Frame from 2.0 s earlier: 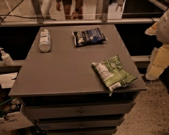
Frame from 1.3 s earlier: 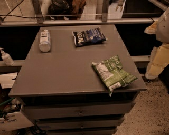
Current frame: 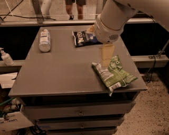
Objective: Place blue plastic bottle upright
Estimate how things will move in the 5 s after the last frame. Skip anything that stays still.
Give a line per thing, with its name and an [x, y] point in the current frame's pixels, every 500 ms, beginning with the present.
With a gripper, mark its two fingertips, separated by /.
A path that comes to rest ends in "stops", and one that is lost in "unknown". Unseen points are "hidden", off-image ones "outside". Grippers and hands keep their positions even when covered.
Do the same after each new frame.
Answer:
robot gripper: [86, 32]/[104, 69] [86, 31]/[104, 67] [80, 28]/[99, 62] [72, 24]/[92, 55] [63, 20]/[85, 47] [58, 22]/[82, 47] [52, 25]/[79, 46] [44, 29]/[75, 45] [37, 34]/[70, 41] [33, 37]/[65, 39] [29, 37]/[62, 36]

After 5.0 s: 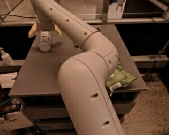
clear plastic bottle with blue and white label: [45, 41] [45, 41] [45, 41] [45, 41] [44, 42] [50, 46] [58, 53] [60, 56] [61, 57] stops
robot gripper: [29, 37]/[62, 36] [30, 38]/[61, 36] [34, 39]/[58, 36] [38, 40]/[52, 39] [38, 41]/[51, 40] [44, 45]/[57, 44] [51, 50]/[66, 50] [53, 53]/[68, 54] [54, 55]/[70, 55] [53, 52]/[74, 54] [49, 50]/[80, 53]

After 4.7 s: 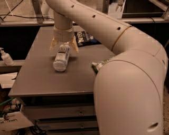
clear plastic bottle with blue and white label: [62, 57] [62, 57] [62, 57] [62, 57] [58, 54] [50, 48] [48, 47] [50, 48] [57, 50] [63, 54] [63, 51]
robot gripper: [50, 50]/[78, 53] [48, 49]/[81, 53] [52, 50]/[77, 54] [57, 52]/[73, 54] [54, 49]/[69, 51] [44, 43]/[60, 45] [42, 41]/[58, 43] [45, 41]/[61, 44] [51, 40]/[68, 45] [58, 44]/[74, 49] [56, 42]/[73, 46]

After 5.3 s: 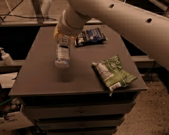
clear plastic bottle with blue and white label: [63, 48] [65, 43] [69, 42] [71, 42] [70, 42] [69, 40] [67, 36] [65, 33] [62, 32] stops
robot gripper: [55, 40]/[72, 42] [56, 35]/[73, 35] [59, 34]/[75, 34] [60, 35]/[76, 33] [59, 34]/[75, 32] [58, 32]/[73, 30] [57, 28]/[71, 26] [56, 26]/[68, 24] [52, 26]/[64, 22] [52, 26]/[62, 21] [51, 29]/[59, 20]

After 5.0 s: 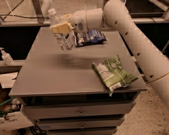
clear plastic bottle with blue and white label: [61, 32] [63, 35] [66, 39] [68, 42] [69, 42] [69, 42] [69, 42] [66, 38] [65, 40] [64, 41] [64, 44]
robot gripper: [51, 29]/[59, 20] [54, 33]/[60, 22] [57, 38]/[63, 26] [59, 42]/[65, 29] [60, 43]/[66, 30] [60, 42]/[66, 29] [60, 42]/[66, 29] [57, 37]/[64, 25] [56, 38]/[64, 26] [55, 39]/[63, 28] [55, 42]/[64, 31]

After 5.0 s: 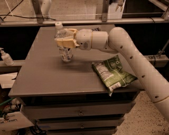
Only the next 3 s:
clear plastic bottle with blue and white label: [64, 44] [64, 44] [64, 45] [63, 45] [62, 46] stops
robot gripper: [55, 42]/[64, 31] [56, 43]/[65, 32] [56, 44]/[65, 32] [56, 46]/[64, 32] [56, 53]/[65, 32] [58, 56]/[69, 31] [63, 53]/[74, 27]

